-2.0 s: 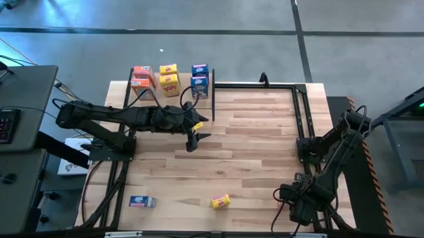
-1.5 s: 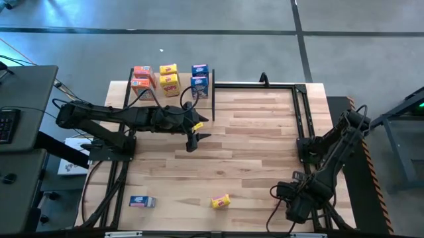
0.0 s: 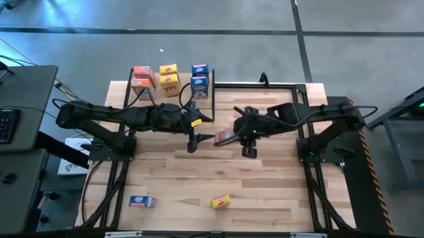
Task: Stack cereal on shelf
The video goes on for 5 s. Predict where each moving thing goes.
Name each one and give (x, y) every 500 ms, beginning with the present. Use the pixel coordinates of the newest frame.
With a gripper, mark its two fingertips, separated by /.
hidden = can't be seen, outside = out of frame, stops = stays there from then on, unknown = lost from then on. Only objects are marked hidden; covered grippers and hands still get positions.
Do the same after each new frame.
orange cereal box: (225, 138) (219, 131) (213, 129) (212, 129) (213, 129) (213, 129) (213, 129) (213, 129) (213, 129) (212, 128) (205, 124)
robot's left gripper: (214, 121)/(215, 136) (216, 119)/(216, 134) (216, 119)/(216, 134) (217, 119)/(217, 134) (219, 118)/(220, 133) (220, 120)/(220, 131) (220, 122)/(220, 132) (220, 122)/(220, 131) (220, 123)/(220, 131) (218, 122)/(218, 130) (211, 116)/(211, 125)
robot's right gripper: (236, 140)/(236, 133) (229, 135)/(230, 128) (223, 132)/(223, 125) (221, 134)/(222, 127) (220, 135)/(220, 128) (220, 135)/(220, 128) (220, 135)/(220, 128) (220, 134)/(220, 127) (222, 136)/(222, 124) (229, 137)/(229, 123) (254, 135)/(254, 120)

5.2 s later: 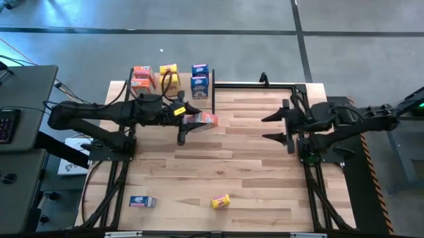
orange cereal box: (202, 122) (192, 122) (183, 122) (175, 122) (171, 120) (168, 118) (165, 118) (167, 118) (172, 123) (179, 129) (184, 131)
robot's left gripper: (206, 114)/(207, 122) (196, 112)/(197, 121) (183, 113)/(184, 120) (175, 113)/(176, 121) (171, 111)/(173, 118) (164, 109)/(166, 116) (162, 109)/(164, 116) (162, 109)/(164, 116) (173, 113)/(175, 120) (181, 121)/(183, 128) (186, 124)/(189, 130)
robot's right gripper: (262, 135)/(261, 121) (268, 138)/(267, 125) (267, 142)/(266, 130) (265, 145)/(264, 134) (264, 147)/(263, 136) stops

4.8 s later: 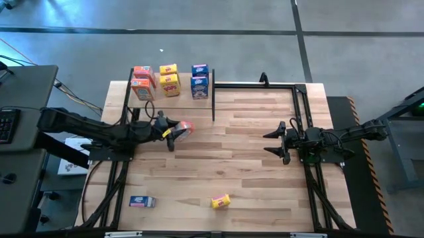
orange cereal box: (182, 131) (187, 132) (189, 132) (189, 134) (188, 134) (179, 139) (182, 140) (184, 140) stops
robot's left gripper: (184, 124)/(186, 130) (188, 124)/(191, 130) (189, 125)/(193, 130) (190, 127)/(193, 132) (188, 127)/(192, 133) (184, 131)/(189, 137) (184, 134)/(188, 140) (183, 133)/(187, 139) (187, 130)/(191, 137) (188, 130)/(193, 138) (186, 127)/(191, 135)

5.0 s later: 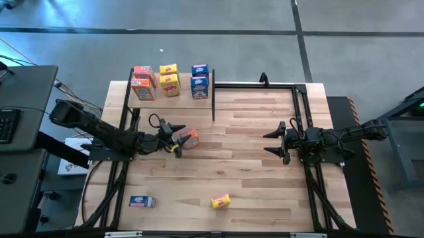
orange cereal box: (186, 139) (186, 139) (186, 139) (186, 139) (187, 139) (186, 139) (183, 140) (173, 140) (160, 133) (151, 120) (144, 104)
robot's left gripper: (186, 127)/(191, 135) (186, 127)/(191, 137) (186, 129)/(192, 138) (187, 130)/(193, 140) (186, 132)/(191, 140) (186, 134)/(189, 140) (185, 138)/(187, 143) (173, 134)/(174, 140) (157, 130)/(158, 136) (145, 113)/(146, 119) (139, 101)/(140, 108)

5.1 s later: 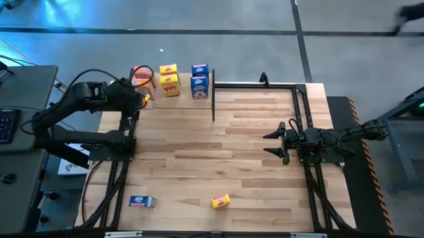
robot's left gripper: (139, 101)/(139, 108) (141, 98)/(141, 105) (140, 94)/(141, 101) (141, 94)/(142, 101) (141, 93)/(141, 101) (140, 91)/(141, 101) (136, 88)/(138, 100) (130, 86)/(134, 97) (129, 89)/(136, 99) (143, 96)/(150, 103) (139, 102)/(148, 108)

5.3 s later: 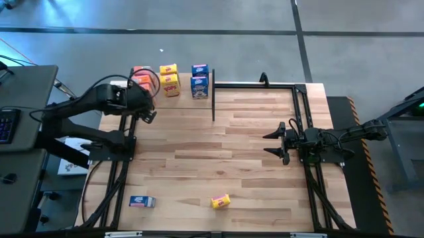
robot's left gripper: (137, 102)/(147, 108) (136, 99)/(147, 105) (135, 97)/(147, 102) (135, 95)/(146, 100) (138, 99)/(149, 105) (157, 106)/(166, 114) (168, 117)/(175, 126) (178, 129)/(183, 138) (183, 134)/(189, 143) stops

